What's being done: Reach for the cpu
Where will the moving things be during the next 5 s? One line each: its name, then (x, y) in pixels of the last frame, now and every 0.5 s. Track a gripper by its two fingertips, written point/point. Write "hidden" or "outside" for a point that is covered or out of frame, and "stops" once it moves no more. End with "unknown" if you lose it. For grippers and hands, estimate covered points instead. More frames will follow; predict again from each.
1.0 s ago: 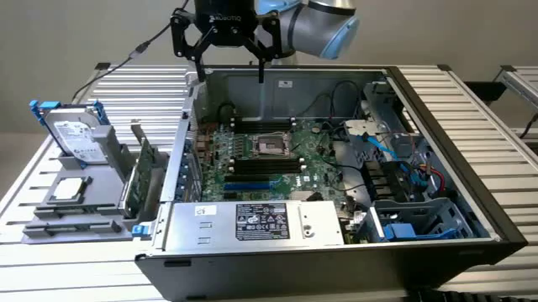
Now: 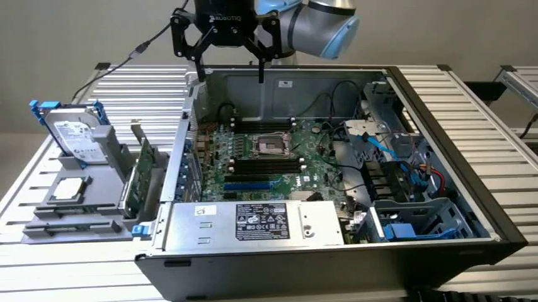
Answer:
gripper: (258, 82)/(206, 81) (256, 82)/(203, 81) (241, 83)/(189, 82) (227, 84)/(174, 82) (213, 84)/(160, 82) (199, 84)/(145, 83) (184, 85)/(131, 83) (170, 85)/(116, 84) (156, 86)/(102, 84) (141, 86)/(88, 84) (139, 86)/(85, 84)

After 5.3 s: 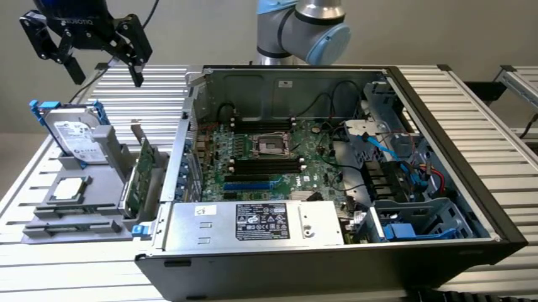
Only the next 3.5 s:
gripper: (139, 86)/(85, 84) (139, 86)/(85, 84) (138, 87)/(87, 85) (132, 90)/(95, 89) (127, 91)/(102, 90) (121, 92)/(109, 91) (115, 92)/(115, 92) (115, 92)/(115, 92)

